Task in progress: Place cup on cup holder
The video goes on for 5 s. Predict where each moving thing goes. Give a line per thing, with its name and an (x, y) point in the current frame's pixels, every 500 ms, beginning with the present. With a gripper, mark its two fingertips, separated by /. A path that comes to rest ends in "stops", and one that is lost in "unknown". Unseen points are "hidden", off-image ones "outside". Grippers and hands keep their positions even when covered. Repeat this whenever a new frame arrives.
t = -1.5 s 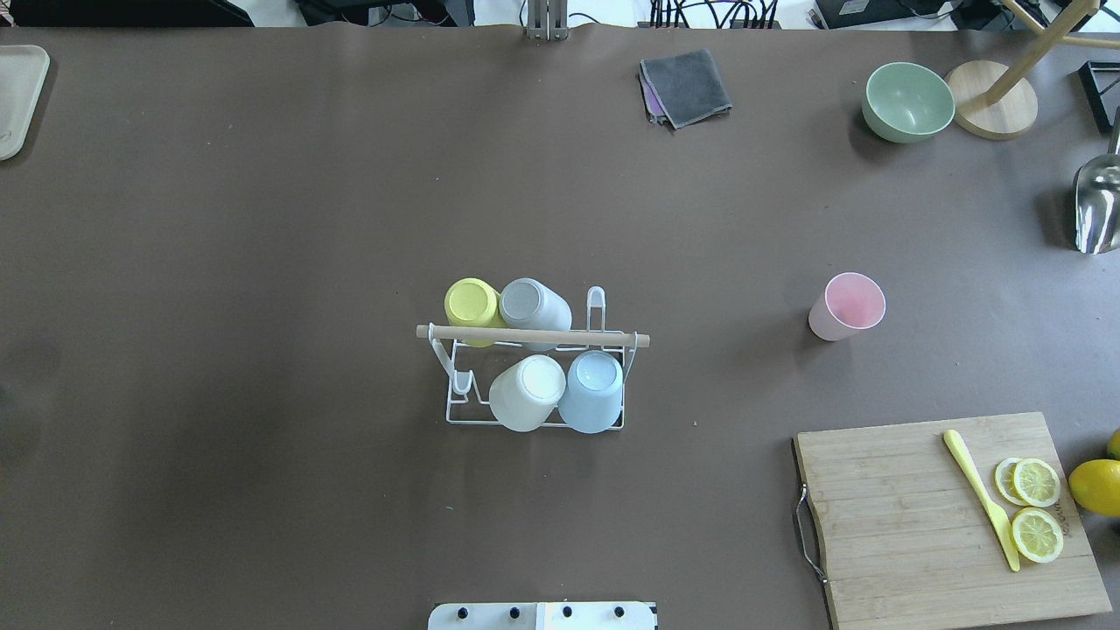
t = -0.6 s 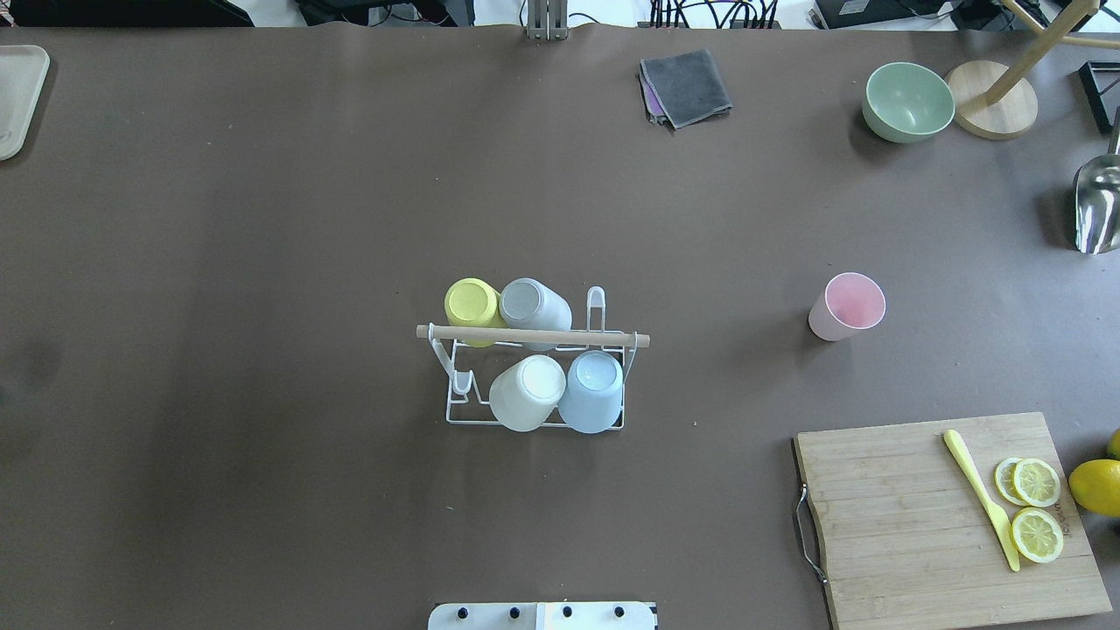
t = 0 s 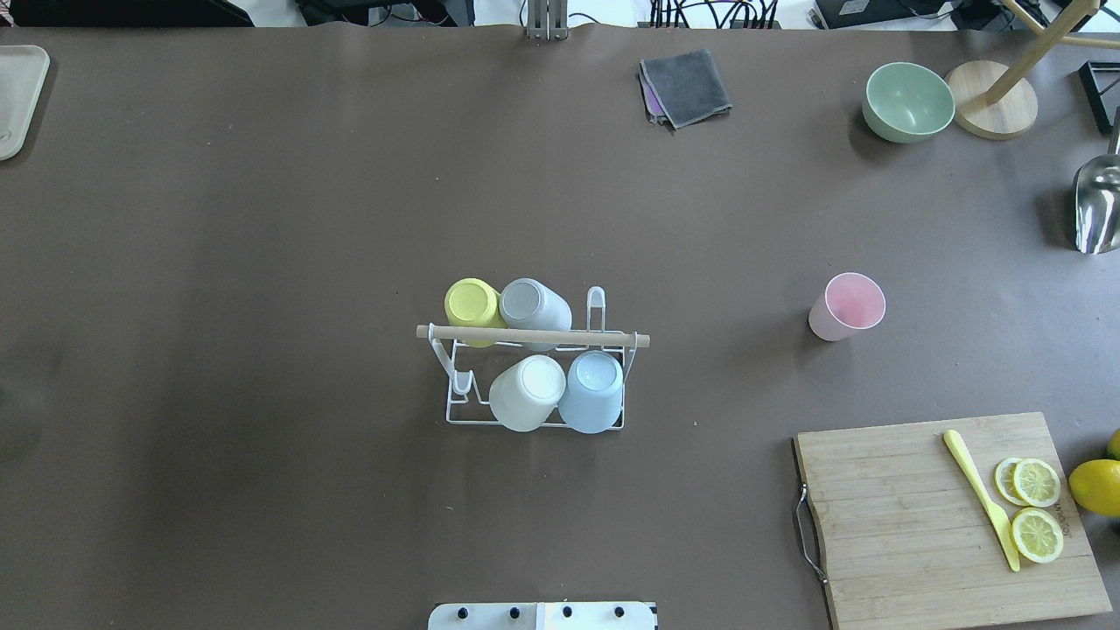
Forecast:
green bowl: (908, 101) (908, 101) (908, 101) (908, 101) (908, 101) (908, 101) (893, 99) (882, 96) stops
wooden mug tree: (1015, 74) (1015, 74) (1015, 74) (1015, 74) (1012, 76) (1009, 79) (990, 97) (977, 113) stops
robot's right gripper: outside outside outside outside (1061, 143)/(1118, 144) (937, 121)/(996, 124) (847, 135)/(905, 131) (835, 131)/(897, 124) (821, 155)/(883, 144) (765, 232)/(823, 213) (753, 289)/(806, 261)

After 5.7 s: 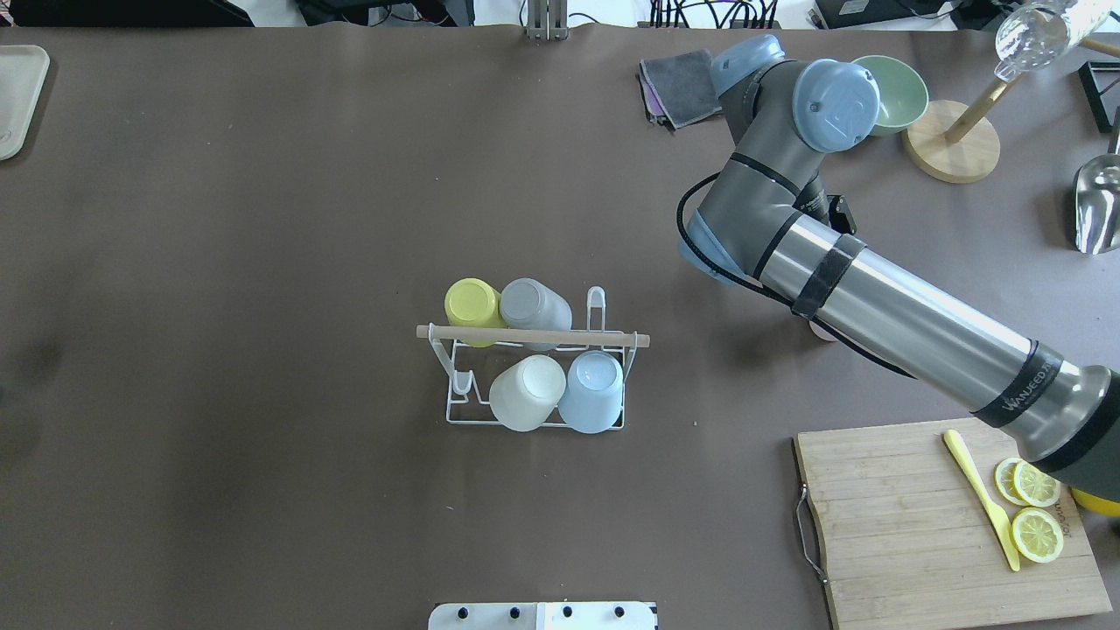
robot's right gripper: (800, 315)/(839, 277) (807, 329)/(842, 286) (836, 316)/(861, 268) (844, 312)/(868, 263) (841, 309)/(860, 261) (843, 309)/(857, 261) (838, 311)/(850, 264) (833, 316)/(845, 271) (832, 324)/(845, 279) (830, 339)/(843, 296) (831, 351)/(845, 308)

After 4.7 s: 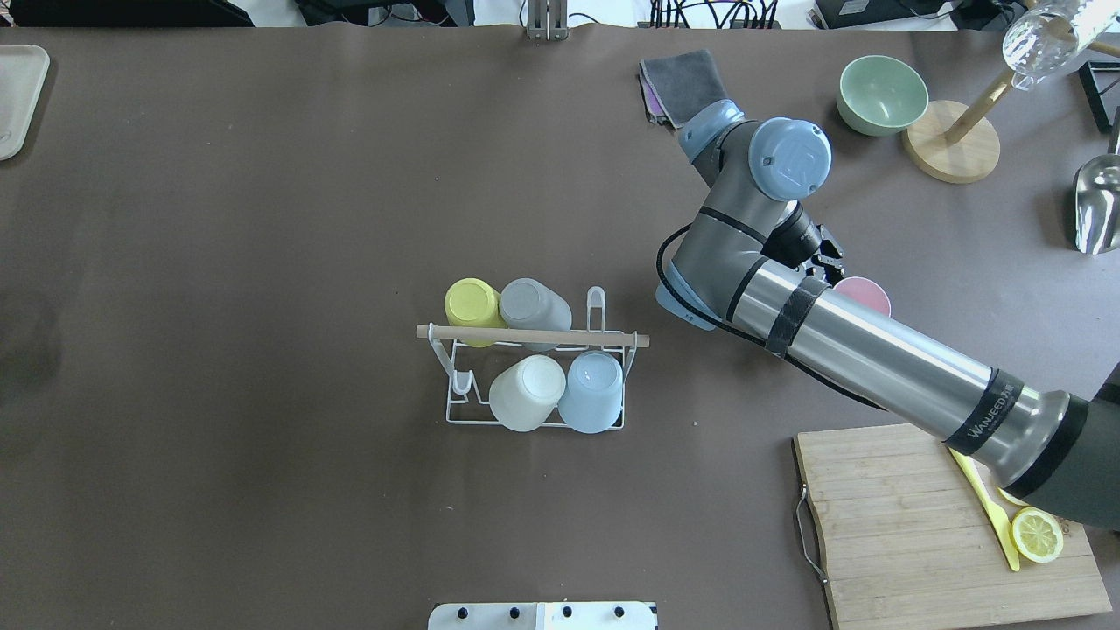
mint green cup: hidden hidden hidden hidden (1, 339) (1, 278) hidden hidden hidden hidden hidden
robot's left gripper: outside outside outside outside outside/(13, 315) outside/(15, 266) outside outside outside outside outside
robot's right gripper: (829, 343)/(843, 300) (833, 356)/(847, 312) (842, 359)/(856, 315) (845, 358)/(859, 314) (849, 358)/(863, 314) (848, 361)/(863, 317) (839, 361)/(855, 318) (843, 362)/(858, 319) (847, 361)/(863, 317) (850, 359)/(866, 318) (860, 349)/(873, 314)

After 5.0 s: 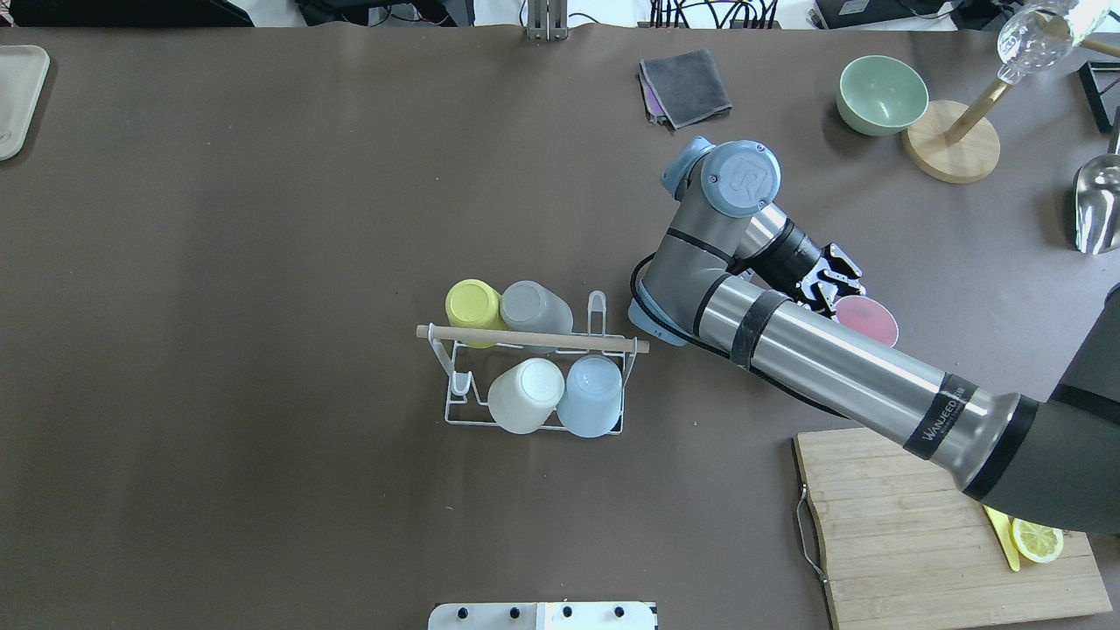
pink cup: (859, 327) (889, 287) hidden hidden (759, 105) (699, 94) (631, 159) (591, 208) (598, 228) (604, 245) (603, 242)
mint green cup: hidden hidden hidden hidden hidden hidden hidden (118, 97) (232, 222) (333, 329) (381, 332)
robot's left gripper: outside outside outside outside outside outside outside (113, 25)/(128, 79) (267, 173)/(273, 236) (379, 285)/(383, 349) (436, 294)/(441, 357)
robot's right gripper: (859, 350)/(873, 314) (894, 303)/(908, 266) (887, 255)/(906, 217) (821, 199)/(847, 164) (743, 133)/(777, 103) (678, 126)/(713, 96) (587, 174)/(619, 135) (574, 261)/(604, 217) (589, 274)/(618, 225) (581, 279)/(612, 230) (576, 282)/(610, 234)

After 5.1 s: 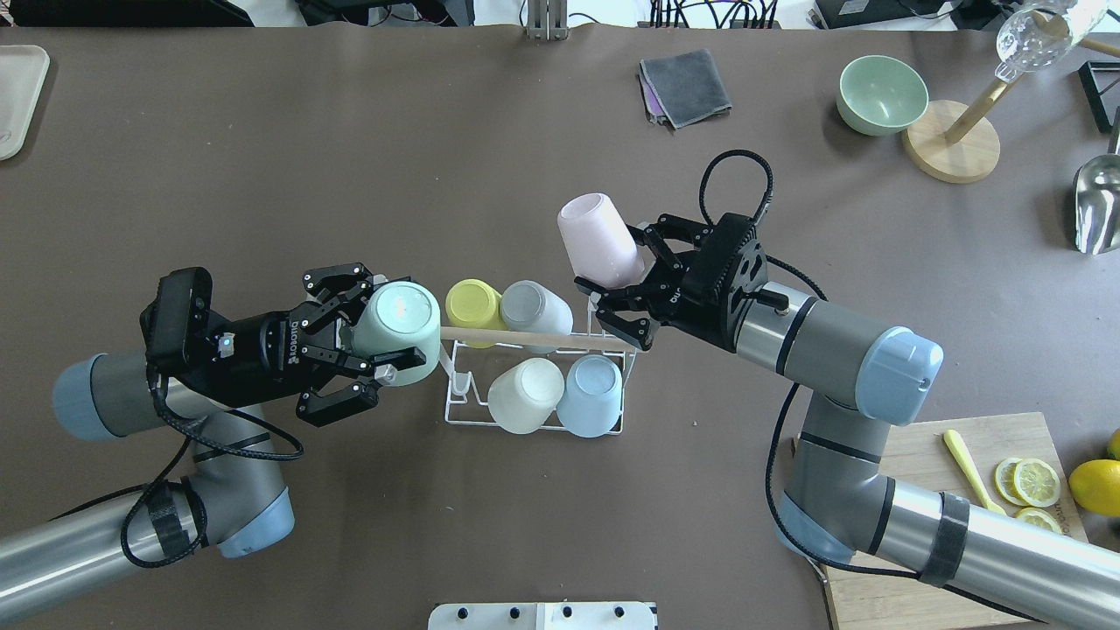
pink cup: (602, 241) (591, 267) (587, 262) (586, 266) (585, 273) (595, 287) (600, 307) stops
mint green cup: (395, 333) (430, 355) (441, 371) (446, 376) (446, 374) (439, 359) (442, 358) (445, 361) (445, 362) (457, 369) (460, 401)
robot's left gripper: (443, 297)/(448, 361) (463, 314)/(468, 376) (469, 328)/(474, 390) (476, 335)/(481, 395) (475, 335)/(481, 394) (465, 320)/(473, 378) (467, 318)/(475, 375) (469, 321)/(478, 379) (472, 325)/(481, 382) (482, 329)/(491, 385) (474, 321)/(486, 398)
robot's right gripper: (574, 288)/(609, 240) (567, 304)/(601, 256) (564, 296)/(596, 250) (567, 301)/(598, 254) (567, 307)/(598, 260) (574, 318)/(612, 258) (605, 319)/(644, 255) (621, 306)/(658, 240) (652, 297)/(686, 232) (746, 286)/(773, 231) (791, 294)/(829, 264)

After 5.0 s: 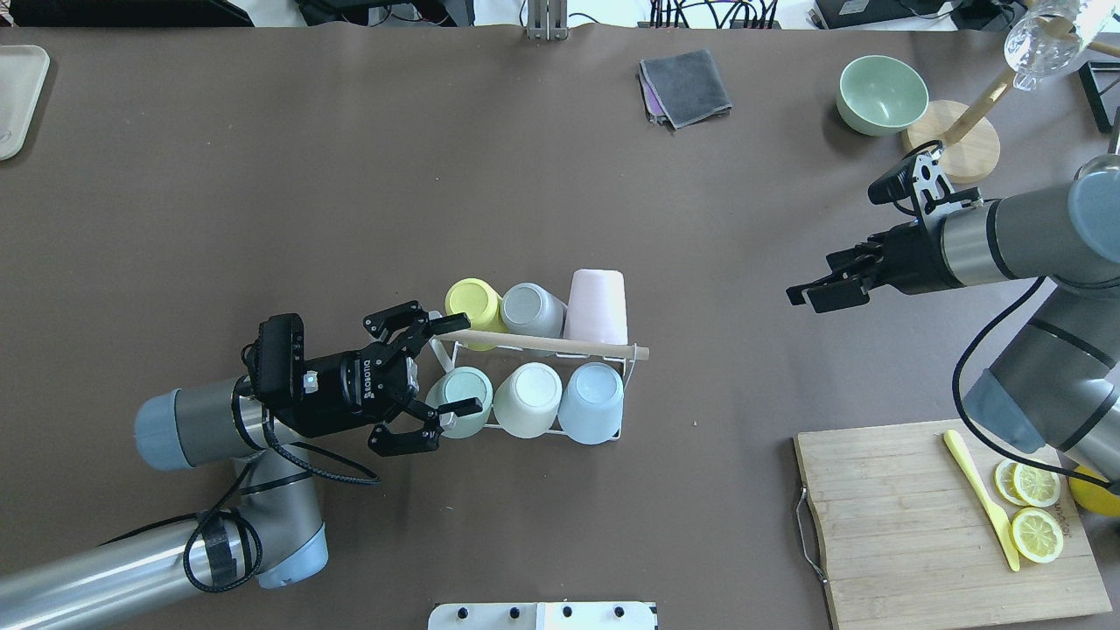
robot's left gripper: (474, 322)/(486, 397) (464, 308)/(476, 388) (391, 286)/(410, 365) (306, 213)/(340, 284) (263, 219)/(299, 275) (193, 217)/(243, 258) outside/(28, 177) outside outside outside outside
robot's right gripper: (790, 294)/(826, 264) (834, 284)/(885, 275) (879, 279)/(943, 287) (936, 305)/(1005, 323) (978, 322)/(1048, 339) (998, 330)/(1068, 339) (1004, 332)/(1072, 335) (1041, 322)/(1110, 329) (1087, 327)/outside outside outside

